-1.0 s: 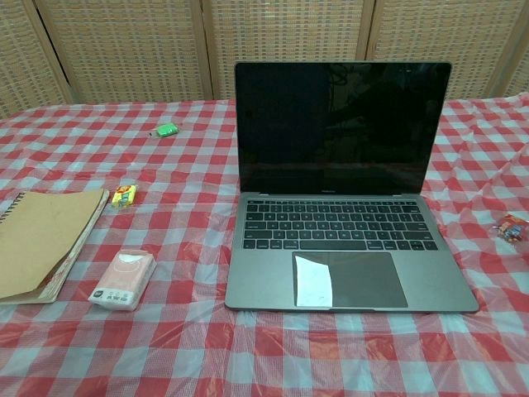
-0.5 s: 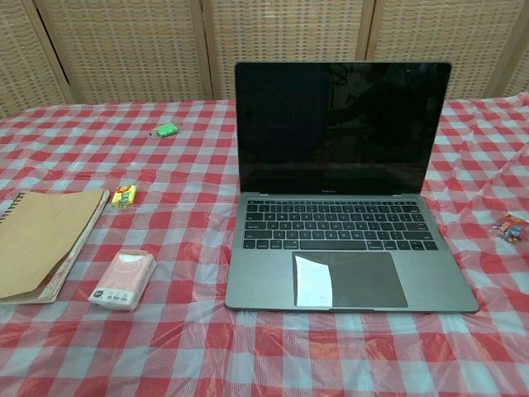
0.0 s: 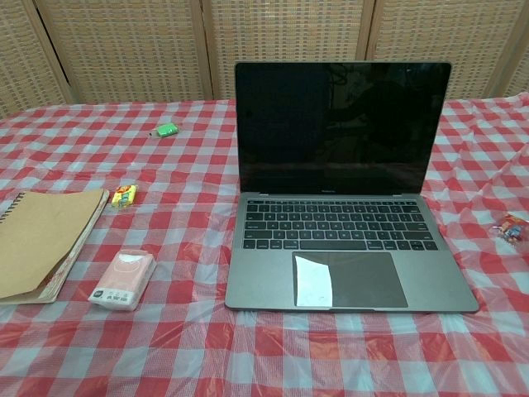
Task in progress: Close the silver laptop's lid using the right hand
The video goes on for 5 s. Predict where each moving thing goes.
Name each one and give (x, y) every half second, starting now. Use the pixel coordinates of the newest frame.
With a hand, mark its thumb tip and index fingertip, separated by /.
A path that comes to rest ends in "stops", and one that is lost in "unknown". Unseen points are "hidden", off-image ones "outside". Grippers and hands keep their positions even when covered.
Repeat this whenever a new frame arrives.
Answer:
silver laptop: (343, 189) (343, 189) (343, 189) (343, 189) (343, 189) (343, 189) (343, 189) (343, 189) (343, 191) (344, 198) (346, 214)
right robot hand: outside outside (527, 3)/(495, 9) (521, 14)/(484, 35) (490, 26)/(458, 46) (447, 33)/(419, 55) (425, 44)/(403, 65) (415, 36)/(396, 66) (412, 39)/(396, 71) (409, 56)/(394, 89) (407, 83)/(393, 121)

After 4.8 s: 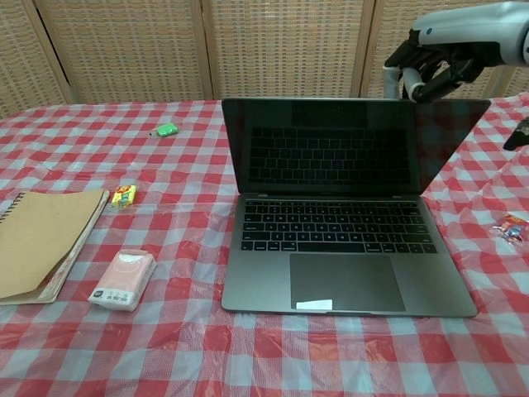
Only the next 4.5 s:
silver laptop: (345, 206) (347, 227) (346, 244) (345, 254) stops
right robot hand: (407, 70)/(392, 106) (408, 103)/(395, 144) (406, 138)/(391, 181) (406, 165)/(391, 210) (409, 187)/(397, 233) (410, 216)/(401, 262) (408, 238)/(401, 283) (405, 254)/(399, 297) (407, 264)/(401, 306) (423, 233)/(398, 257)

